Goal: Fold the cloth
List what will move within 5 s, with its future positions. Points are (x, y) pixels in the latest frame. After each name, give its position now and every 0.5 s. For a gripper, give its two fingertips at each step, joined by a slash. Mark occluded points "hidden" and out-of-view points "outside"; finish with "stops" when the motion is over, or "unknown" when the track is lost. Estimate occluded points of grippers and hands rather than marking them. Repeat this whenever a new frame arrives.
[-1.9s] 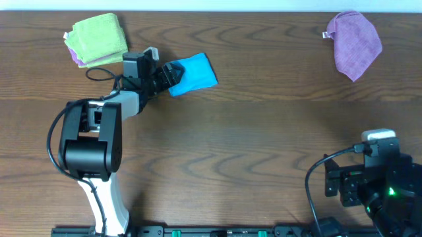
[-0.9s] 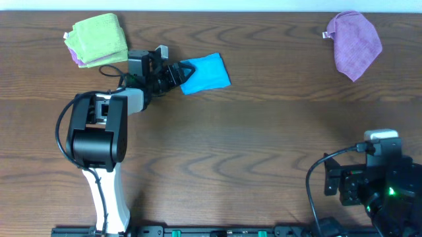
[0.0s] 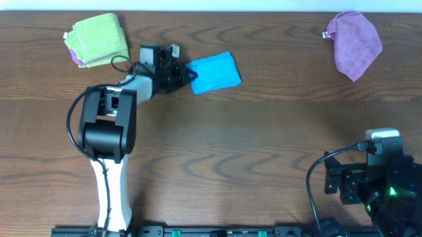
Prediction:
folded blue cloth: (214, 72) (179, 31) (153, 14) (129, 7) (114, 16) (113, 23) (106, 27) (98, 31) (90, 37) (88, 39) (87, 39)
robot's left gripper: (197, 77)/(198, 77) (180, 21)/(180, 21) (146, 4)/(147, 4) outside (114, 4)/(114, 4) (108, 15)/(109, 15) (88, 22)/(89, 22) (81, 27)/(81, 27) (50, 30)/(79, 27) (51, 36)/(80, 29) (57, 16)/(90, 10)
robot's right gripper: (326, 153)/(375, 149) (329, 152)/(379, 149) (330, 152)/(380, 149) (325, 146)/(375, 143) (324, 145)/(373, 141) (324, 143)/(373, 140) (324, 139)/(373, 136) (324, 139)/(373, 135) (324, 137)/(373, 134) (324, 136)/(373, 134) (324, 141)/(374, 138)

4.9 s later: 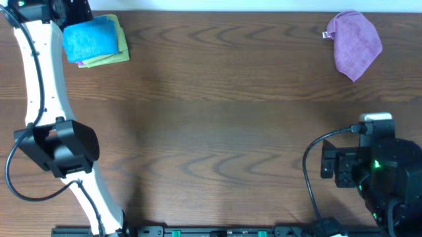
robot's left gripper: (53, 13)/(87, 7) (93, 39)/(94, 39) (89, 22)/(90, 22) (90, 18)/(91, 18) (88, 19)/(89, 19) (90, 20)/(90, 20) (98, 7)/(99, 7) (99, 1)/(100, 1) (92, 13)/(93, 13) (108, 24)/(108, 24) (109, 101)/(110, 101)
robot's right gripper: (324, 142)/(373, 139) (330, 138)/(381, 137) (333, 130)/(383, 132) (338, 127)/(388, 131) (338, 126)/(387, 132) (338, 125)/(387, 132) (337, 125)/(386, 132) (335, 126)/(384, 133) (334, 132)/(382, 138) (346, 184)/(397, 189) (356, 205)/(409, 209)

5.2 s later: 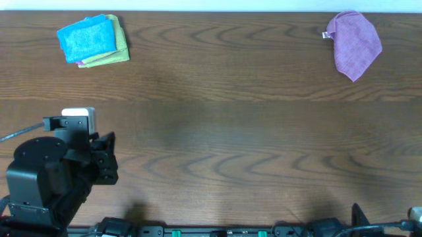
robot's left gripper: (103, 122)/(116, 122) (89, 122)/(132, 124) (78, 122)/(122, 122) (90, 124)/(127, 123) (96, 131)/(131, 130) (102, 137)/(135, 135) stops
robot's right gripper: (356, 205)/(409, 209) (356, 205)/(409, 209) (356, 205)/(409, 209) (356, 205)/(409, 209) (356, 205)/(409, 209) (356, 205)/(409, 209) (356, 205)/(409, 209) (356, 205)/(409, 209) (356, 204)/(409, 208) (335, 153)/(380, 158) (313, 141)/(349, 148)

